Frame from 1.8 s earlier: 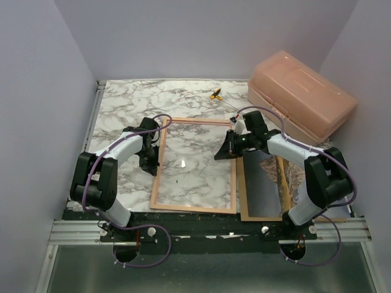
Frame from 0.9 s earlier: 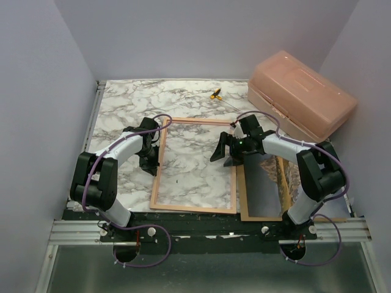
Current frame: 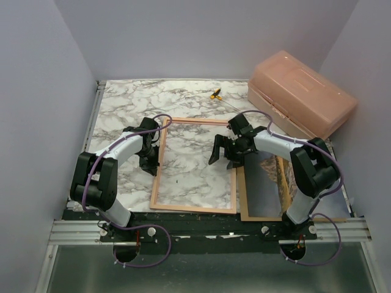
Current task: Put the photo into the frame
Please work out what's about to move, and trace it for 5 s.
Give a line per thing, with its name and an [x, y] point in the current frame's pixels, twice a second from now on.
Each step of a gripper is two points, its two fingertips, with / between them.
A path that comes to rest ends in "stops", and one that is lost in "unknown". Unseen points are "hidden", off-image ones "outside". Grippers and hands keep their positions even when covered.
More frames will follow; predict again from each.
robot's right gripper: [210, 163]/[227, 168] [211, 164]/[229, 168] [213, 165]/[231, 169] [215, 165]/[234, 169] [222, 167]/[242, 169] [224, 166]/[242, 170] [227, 164]/[240, 167] [233, 166]/[236, 167] [236, 165]/[238, 166] [236, 164]/[238, 165] [228, 159]/[231, 162]

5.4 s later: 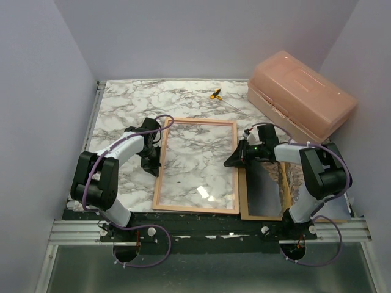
robot's right gripper: [225, 164]/[225, 164] [225, 155]/[225, 155] [219, 152]/[219, 152] [217, 148]/[217, 148] [219, 150]/[219, 150] [220, 150]/[220, 150] [220, 152]/[220, 152] [218, 153]/[218, 153] [217, 153]/[217, 153] [216, 154]/[216, 154] [212, 149]/[212, 149]

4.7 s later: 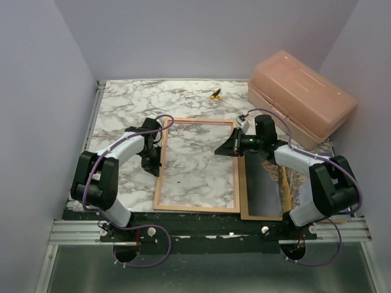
robot's right gripper: [215, 152]/[215, 152] [212, 149]/[212, 149] [214, 153]/[214, 153] [214, 151]/[214, 151] [214, 149]/[214, 149] [211, 143]/[211, 143] [210, 142]/[210, 142] [214, 147]/[214, 147] [215, 152]/[215, 152] [211, 155]/[215, 156] [207, 157]/[216, 160]

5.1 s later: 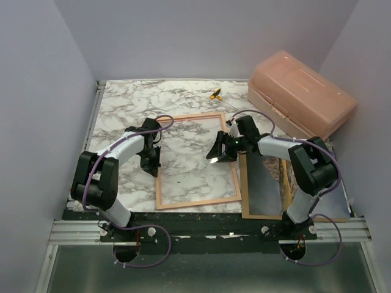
wooden picture frame: [195, 160] [195, 160] [195, 160] [195, 160] [195, 160] [196, 160] [197, 160] [196, 156] [191, 152] [187, 148] [187, 148]
clear pane: [195, 160] [195, 160] [195, 160] [195, 160] [195, 160] [196, 160] [197, 160] [196, 156] [191, 152] [187, 148] [187, 148]
robot's left gripper: [156, 175]/[157, 175] [156, 175]/[157, 175] [156, 175]/[157, 175] [156, 175]/[157, 175] [156, 175]/[157, 175] [154, 175]/[159, 175] [156, 171]/[169, 168] [157, 168]/[169, 165] [153, 158]/[164, 154] [139, 149]/[159, 145] [141, 144]/[163, 141]
robot's right gripper: [207, 157]/[216, 161] [205, 159]/[216, 163] [205, 158]/[221, 162] [208, 160]/[226, 163] [214, 158]/[233, 160] [222, 161]/[241, 164] [223, 164]/[238, 169] [222, 164]/[235, 168] [217, 156]/[229, 160] [212, 153]/[226, 159] [218, 161]/[234, 167]

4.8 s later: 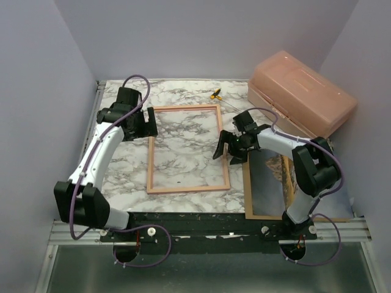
robot's left gripper: [134, 139]/[155, 135] [168, 163]/[188, 160] [220, 178]/[237, 175] [248, 199]/[263, 196] [249, 208]/[262, 205] [249, 217]/[262, 214] [255, 217]/[264, 214] [258, 209]/[260, 209] [254, 206]/[260, 204] [257, 204]/[262, 202] [258, 203]/[258, 203]
robot's right gripper: [214, 157]/[230, 163] [225, 164]/[242, 172] [248, 157]/[261, 171] [266, 128]/[281, 142] [274, 112]/[289, 128] [274, 109]/[287, 126] [275, 111]/[288, 128] [274, 111]/[287, 128] [273, 113]/[286, 130] stops

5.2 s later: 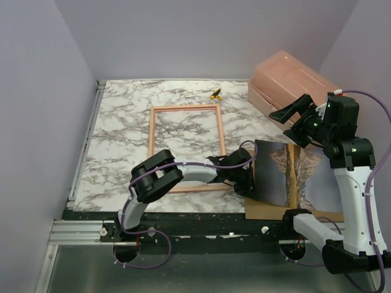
robot's left gripper: [257, 198]/[258, 198] [231, 181]/[231, 180] [240, 183]/[251, 181] [250, 153]/[264, 151] [253, 143]/[269, 140] [236, 160]/[251, 157] [213, 160]/[229, 156] [200, 158]/[217, 156] [199, 160]/[216, 158] [198, 162]/[215, 160] [198, 163]/[215, 161]
robot's right gripper: [272, 114]/[285, 131] [266, 119]/[278, 135] [263, 127]/[276, 142] [273, 133]/[288, 148] [272, 136]/[287, 150] [267, 147]/[283, 160] [261, 172]/[277, 182] [253, 186]/[270, 192] [250, 198]/[263, 199] [248, 198]/[259, 198] [253, 195]/[259, 195]

